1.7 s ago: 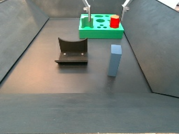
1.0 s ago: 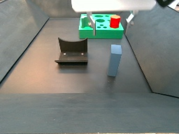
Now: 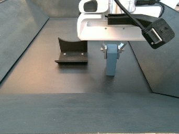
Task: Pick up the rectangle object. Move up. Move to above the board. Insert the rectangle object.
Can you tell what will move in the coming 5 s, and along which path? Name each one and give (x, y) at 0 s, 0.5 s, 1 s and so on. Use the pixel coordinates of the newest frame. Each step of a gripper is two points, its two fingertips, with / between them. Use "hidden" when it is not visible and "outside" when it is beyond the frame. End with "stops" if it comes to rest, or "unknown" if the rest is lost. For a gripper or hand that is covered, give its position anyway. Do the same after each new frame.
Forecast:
blue rectangular block: (111, 60) (111, 60) (111, 60) (113, 51) (117, 37) (123, 19) (131, 3) hidden hidden hidden hidden
gripper: (104, 57)/(119, 58) (105, 58)/(116, 58) (105, 58)/(116, 58) (106, 49)/(117, 49) (109, 34)/(123, 34) (116, 13)/(131, 14) outside outside outside outside outside

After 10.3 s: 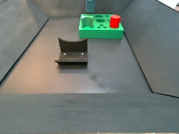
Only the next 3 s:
blue rectangular block: (90, 1) (91, 4) (88, 5) (87, 6) (88, 6) (89, 7) (91, 8)
gripper: outside (89, 0)/(90, 3) (85, 1)/(86, 4) (86, 2)/(86, 5) (86, 3)/(86, 6) (88, 4)/(89, 7) (90, 5)/(90, 7)

